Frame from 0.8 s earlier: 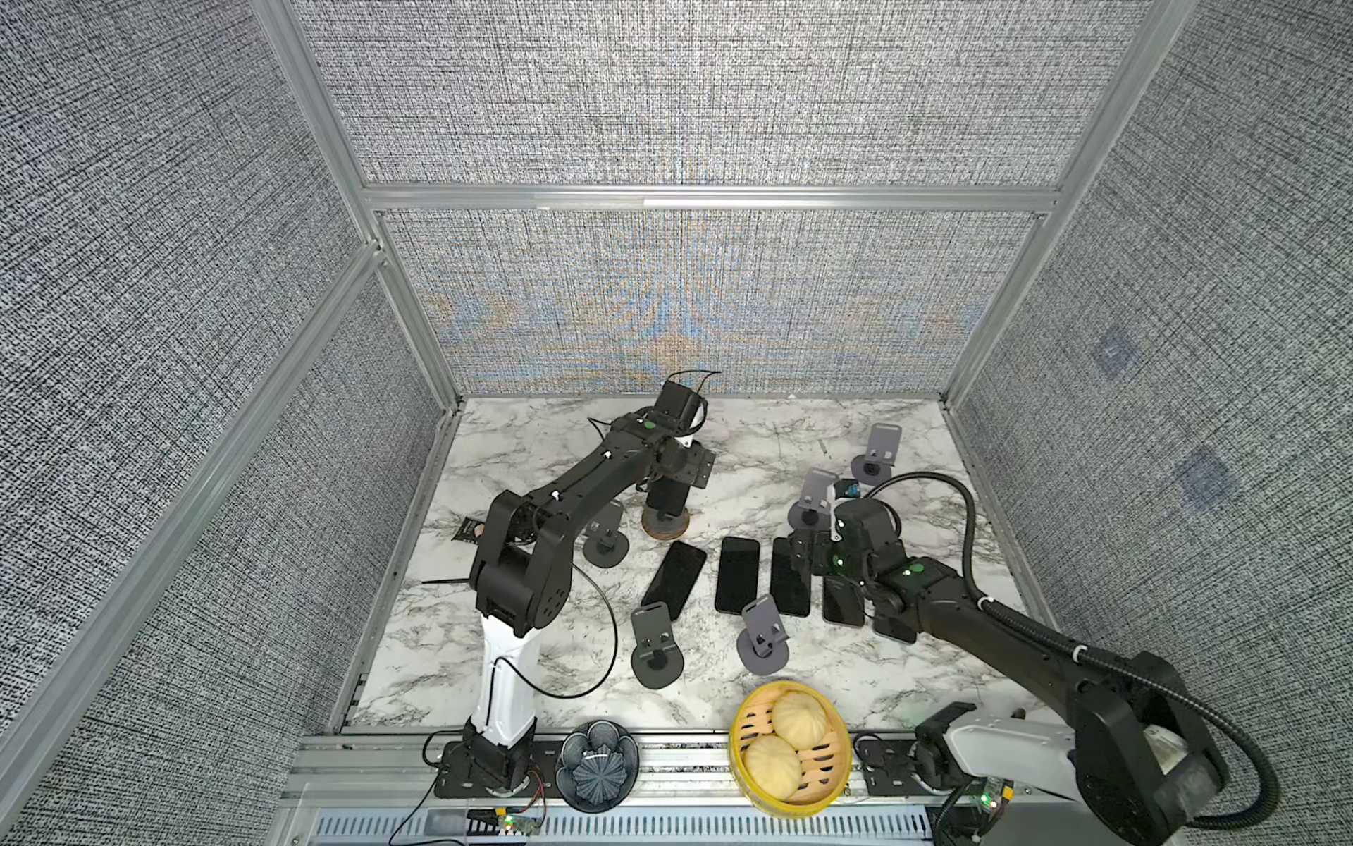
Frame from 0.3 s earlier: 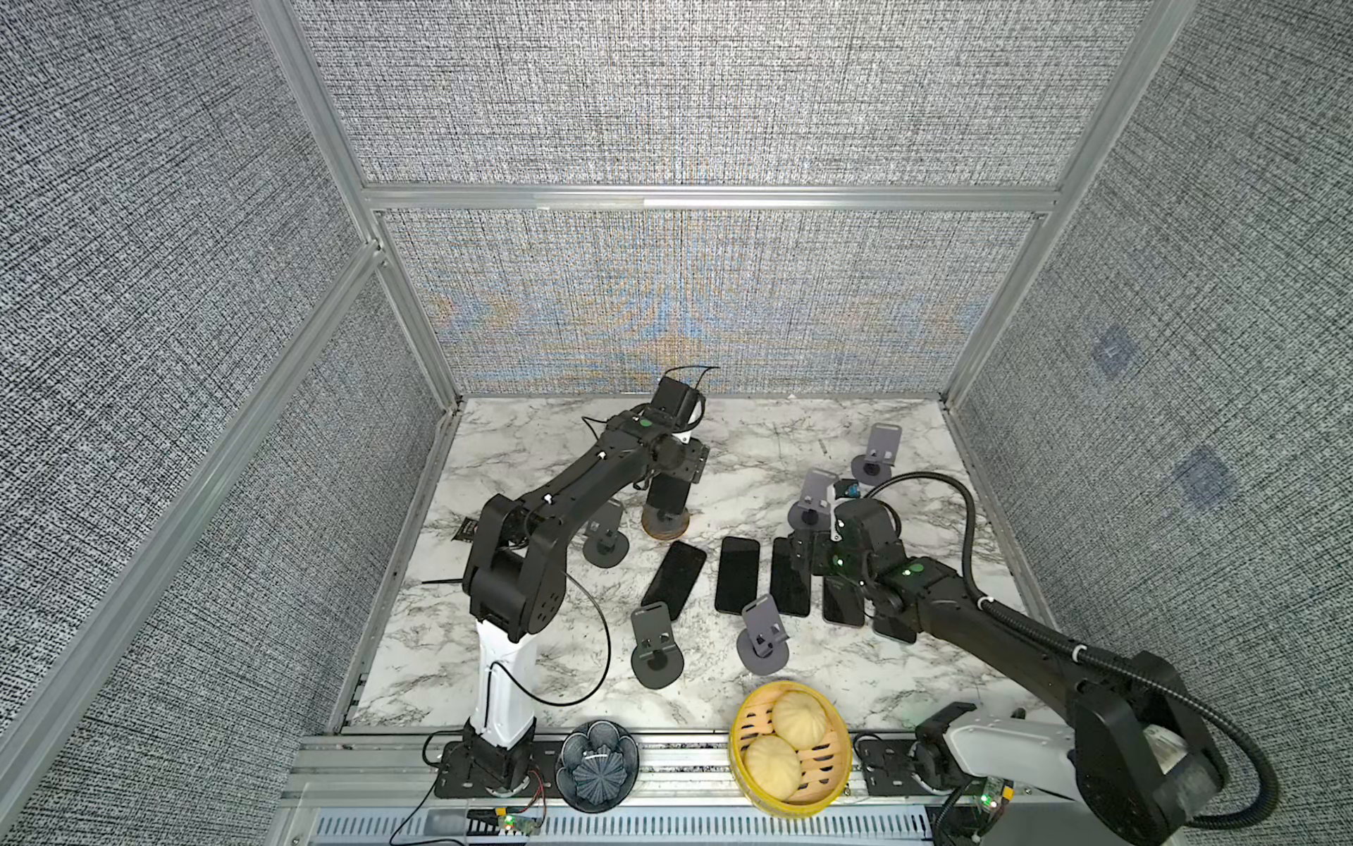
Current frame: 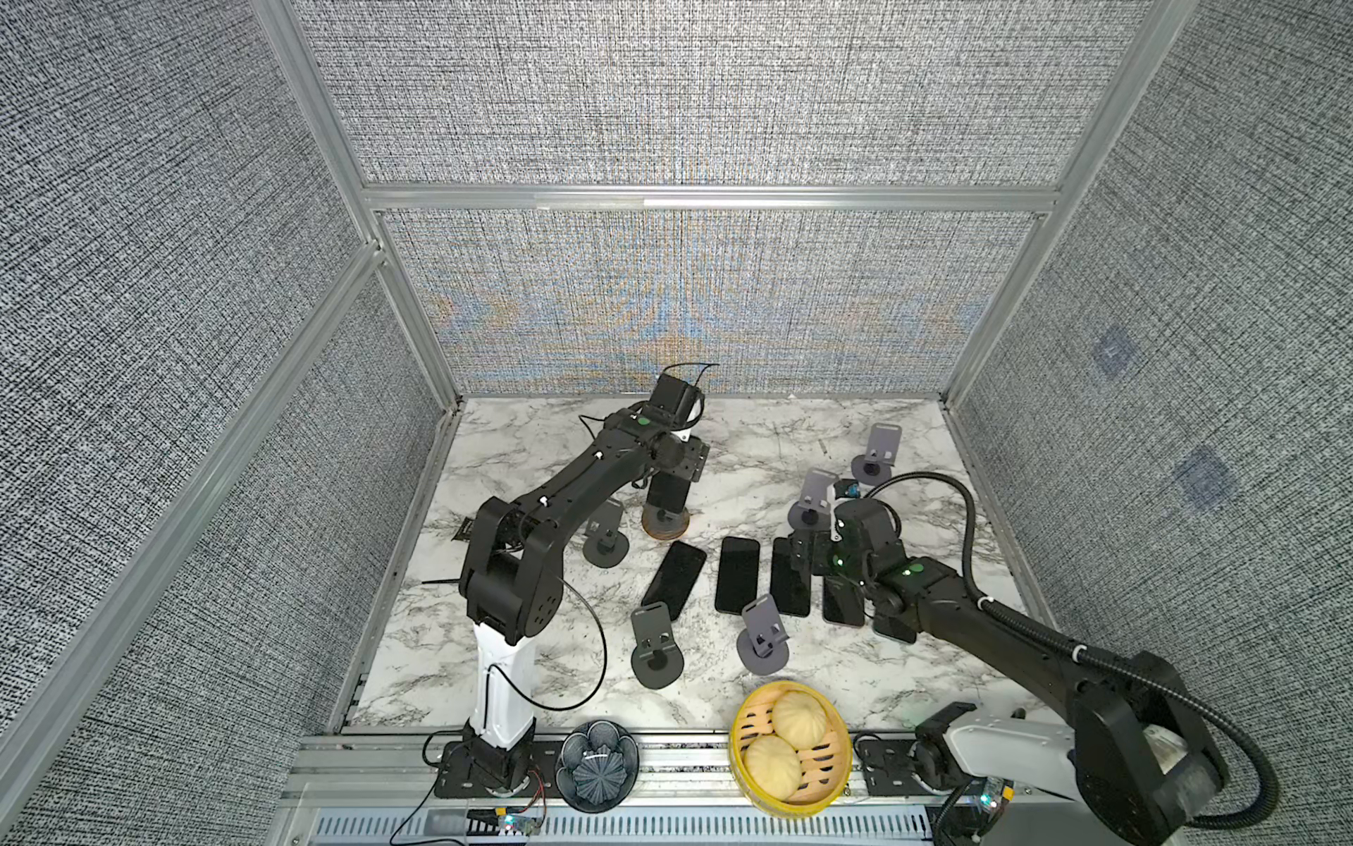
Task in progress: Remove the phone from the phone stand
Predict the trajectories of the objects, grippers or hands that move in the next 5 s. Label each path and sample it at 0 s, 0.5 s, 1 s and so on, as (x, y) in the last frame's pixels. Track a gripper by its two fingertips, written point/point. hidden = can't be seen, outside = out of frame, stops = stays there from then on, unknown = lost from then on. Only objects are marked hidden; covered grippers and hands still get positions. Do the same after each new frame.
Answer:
black phone: (670, 480) (668, 462) (623, 518) (588, 595) (594, 613) stops
robot's left gripper: (663, 450)/(698, 462) (657, 431)/(695, 444) (611, 484)/(652, 497) (567, 572)/(610, 577) (574, 594)/(614, 593) (570, 613)/(610, 609) (570, 608)/(609, 604) (569, 607)/(611, 602) (570, 606)/(612, 601) (569, 596)/(616, 591) (530, 544)/(591, 539)
robot's right gripper: (790, 538)/(841, 540) (790, 539)/(841, 541) (790, 539)/(841, 541) (789, 540)/(840, 542) (788, 538)/(839, 540) (787, 539)/(838, 541) (787, 540)/(838, 542) (788, 538)/(838, 540) (788, 538)/(839, 540) (788, 539)/(839, 541) (808, 524)/(863, 524)

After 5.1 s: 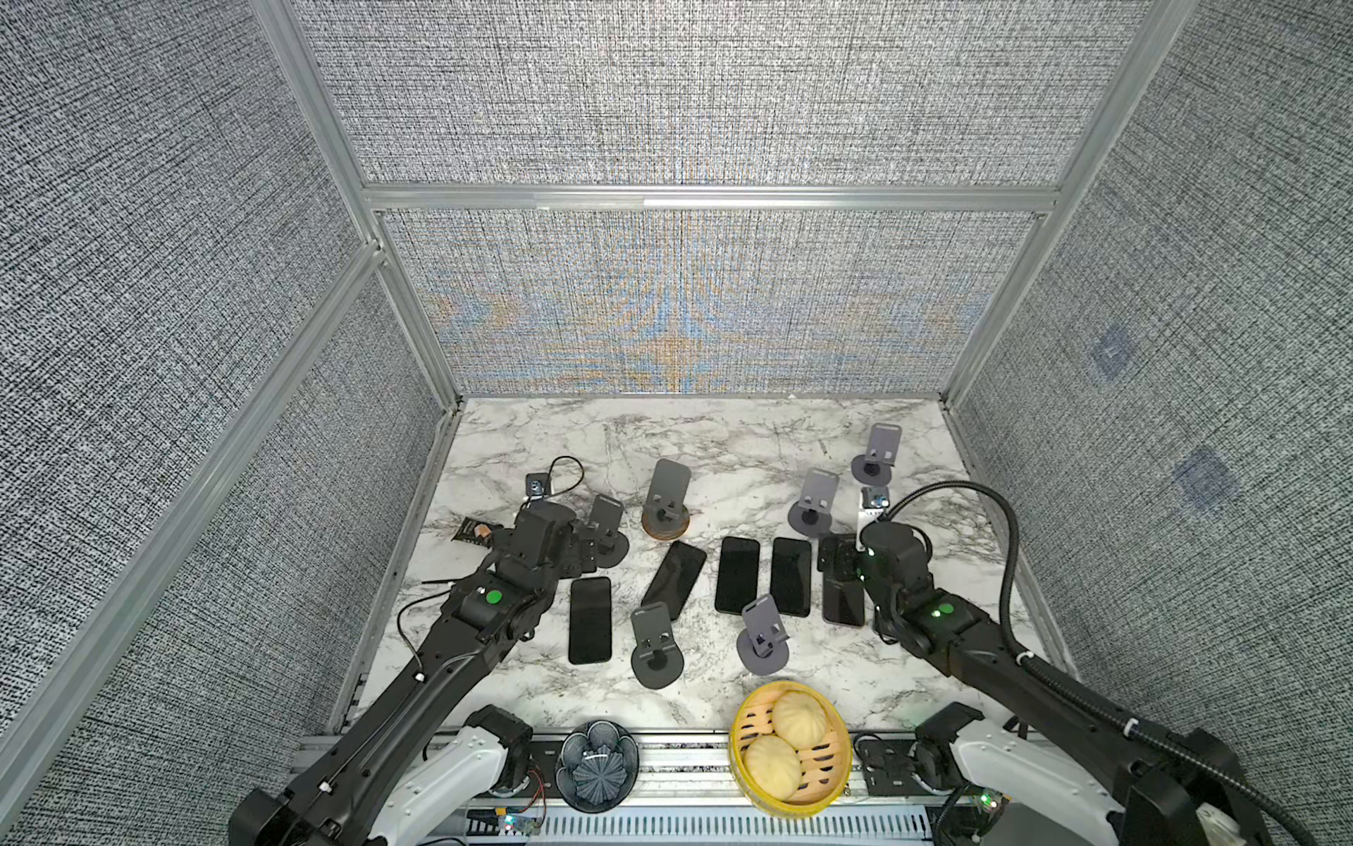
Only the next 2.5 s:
robot's left gripper: (520, 533)/(582, 530) (509, 527)/(567, 531) (495, 519)/(551, 518) (491, 516)/(544, 511) stops
robot's right gripper: (821, 529)/(878, 527) (880, 522)/(939, 534) (862, 528)/(915, 532) (855, 510)/(907, 512) stops

